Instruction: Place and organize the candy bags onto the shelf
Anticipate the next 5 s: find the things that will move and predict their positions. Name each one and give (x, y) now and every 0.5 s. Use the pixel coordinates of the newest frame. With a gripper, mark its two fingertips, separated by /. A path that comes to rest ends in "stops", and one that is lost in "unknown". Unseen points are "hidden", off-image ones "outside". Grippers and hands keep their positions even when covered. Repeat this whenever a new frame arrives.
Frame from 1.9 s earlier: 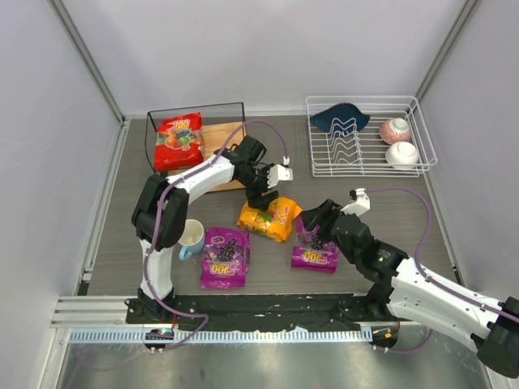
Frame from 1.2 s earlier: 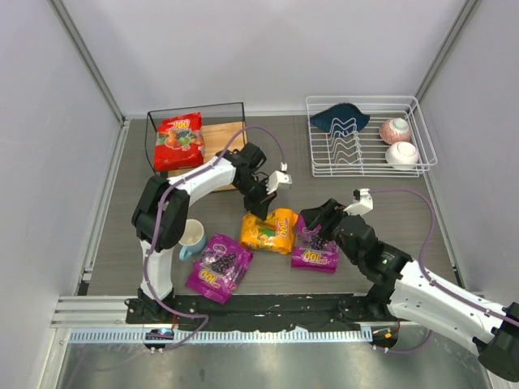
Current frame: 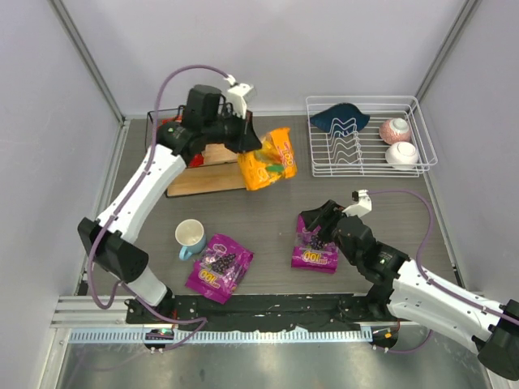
orange candy bag: (267, 160) (208, 114) (207, 119) (218, 128) (222, 137) (222, 139) stops
robot's left gripper: (261, 144)/(261, 144) (189, 88)/(189, 87) (197, 109)/(198, 109) (207, 112)/(207, 112) (201, 124)/(216, 104) (194, 113)/(217, 110) (215, 131)/(217, 131) (218, 143)/(218, 143) (216, 135)/(217, 136) (188, 122)/(207, 130) (181, 146)/(201, 155)
robot's right gripper: (302, 213)/(317, 219) (301, 213)/(316, 219) (300, 213)/(316, 220) (300, 212)/(315, 219) (300, 212)/(315, 219) (299, 213)/(314, 220) (298, 214)/(313, 220) (297, 215)/(312, 222) (297, 215)/(312, 221) (298, 207)/(317, 213) (324, 220)/(345, 233)

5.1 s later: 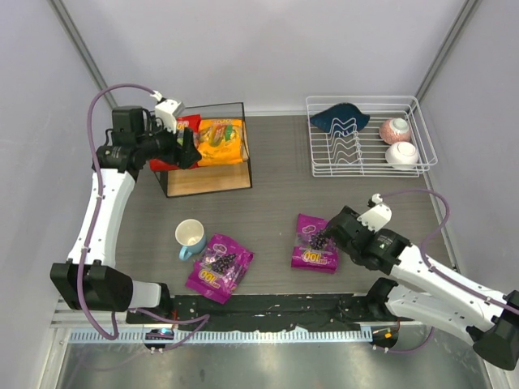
purple candy bag: (315, 244) (315, 244) (313, 242) (308, 238) (297, 230) (286, 229) (285, 229) (285, 229) (290, 232) (298, 243) (301, 252)
robot's left gripper: (183, 147)/(202, 155) (182, 153)/(201, 162) (176, 161)/(193, 169) (175, 166)/(191, 173) (174, 167)/(190, 173) (177, 168)/(192, 173) (176, 170)/(192, 175) (172, 172)/(189, 180) (171, 174)/(188, 182) (172, 177)/(189, 184) (175, 177)/(191, 184)
robot's right gripper: (330, 229)/(351, 243) (329, 241)/(348, 254) (327, 240)/(332, 244) (324, 237)/(324, 237) (312, 229)/(312, 229) (303, 223)/(315, 229) (282, 193)/(282, 193) (269, 189)/(269, 189) (280, 208)/(280, 208) (315, 230)/(315, 230) (328, 244)/(328, 244)

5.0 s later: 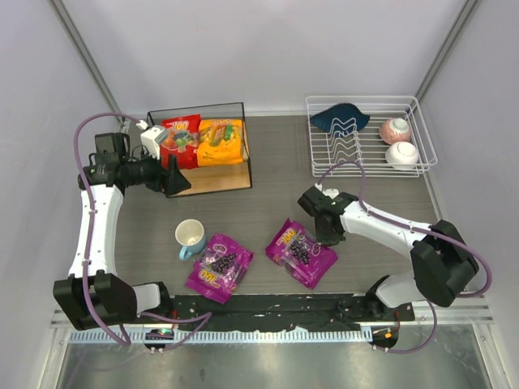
purple candy bag: (220, 267) (220, 267) (220, 267) (220, 268) (220, 270) (230, 263) (252, 229) (250, 229) (250, 230) (248, 230) (245, 231)
robot's left gripper: (175, 177)/(191, 184) (175, 177)/(191, 184) (175, 181)/(191, 187) (173, 181)/(189, 188) (172, 181)/(189, 189) (172, 181)/(189, 189) (173, 182)/(190, 189) (174, 183)/(190, 190) (173, 185)/(190, 193) (174, 195)/(191, 203) (173, 220)/(188, 226)
robot's right gripper: (328, 245)/(328, 245) (318, 252)/(319, 252) (260, 238)/(276, 229) (230, 245)/(246, 228) (229, 256)/(231, 253) (245, 246)/(245, 246) (254, 226)/(273, 228) (278, 201)/(302, 200) (257, 217)/(272, 207) (261, 215)/(262, 214) (259, 216)/(260, 216)

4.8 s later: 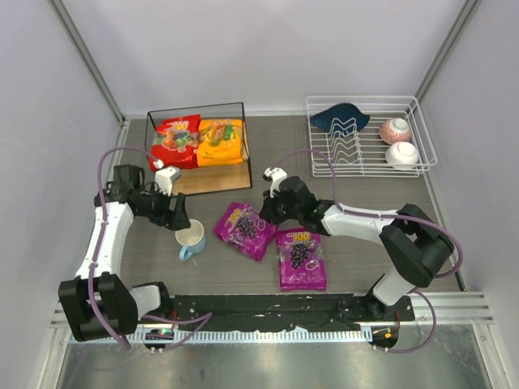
purple candy bag: (245, 231) (244, 231) (244, 231) (243, 231) (243, 231) (242, 231) (242, 231) (242, 231) (236, 232) (225, 231) (222, 225)
light blue mug: (191, 237) (191, 237) (190, 237) (186, 241) (198, 251) (206, 261) (221, 269) (223, 271) (223, 271) (221, 274) (220, 276)
robot's left gripper: (174, 217)/(190, 224) (174, 223)/(181, 226) (175, 226)/(181, 229) (178, 229)/(178, 229) (195, 237)/(195, 237) (205, 247)/(205, 247) (223, 254)/(223, 254) (225, 252)/(227, 260) (227, 225)/(234, 247) (200, 206)/(212, 216) (189, 208)/(203, 215)
robot's right gripper: (260, 216)/(261, 215) (258, 217)/(259, 216) (258, 217)/(259, 216) (257, 217)/(258, 217) (256, 217)/(256, 217) (256, 217)/(256, 217) (257, 217)/(257, 217) (257, 217)/(257, 217) (256, 217)/(256, 217) (236, 222)/(236, 222) (246, 214)/(246, 214)

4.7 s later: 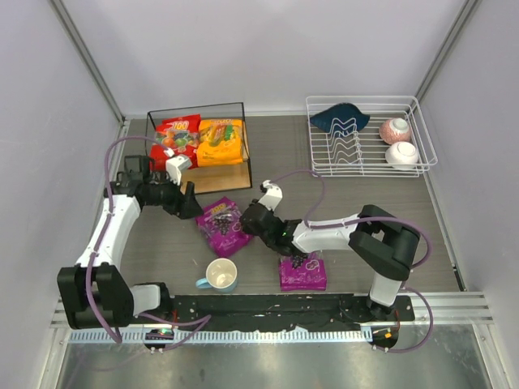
purple candy bag: (224, 227) (220, 223) (214, 221) (209, 222) (206, 223) (206, 224) (206, 224) (206, 224) (206, 224) (206, 223) (203, 221)
robot's left gripper: (192, 204)/(204, 212) (189, 211)/(203, 217) (190, 215)/(204, 220) (189, 217)/(198, 221) (193, 219)/(193, 219) (187, 223)/(188, 224) (177, 221)/(192, 233) (178, 221)/(192, 236) (180, 224)/(194, 240) (182, 224)/(195, 240) (167, 205)/(184, 217)
robot's right gripper: (243, 217)/(243, 217) (242, 214)/(242, 214) (231, 216)/(231, 216) (223, 217)/(223, 217) (222, 221)/(222, 221) (216, 226)/(227, 225) (219, 223)/(234, 221) (229, 214)/(244, 212) (219, 216)/(234, 215) (218, 215)/(219, 215) (215, 212)/(215, 212)

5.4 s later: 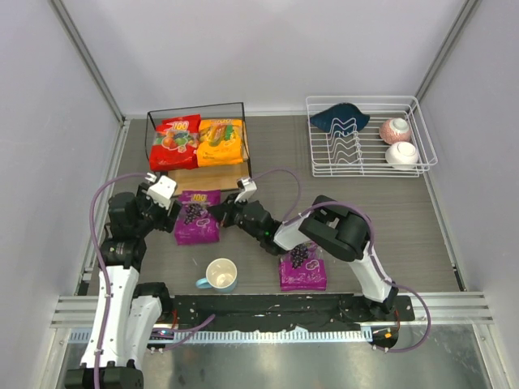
purple candy bag: (197, 217) (193, 205) (192, 197) (190, 190) (191, 188) stops
robot's right gripper: (210, 207)/(210, 207) (204, 198)/(205, 198) (202, 190)/(202, 190) (199, 182)/(199, 182) (197, 176)/(204, 175) (205, 186)/(218, 184) (198, 191)/(213, 190) (197, 196)/(210, 196) (192, 192)/(205, 193) (193, 197)/(206, 199) (198, 200)/(198, 200)

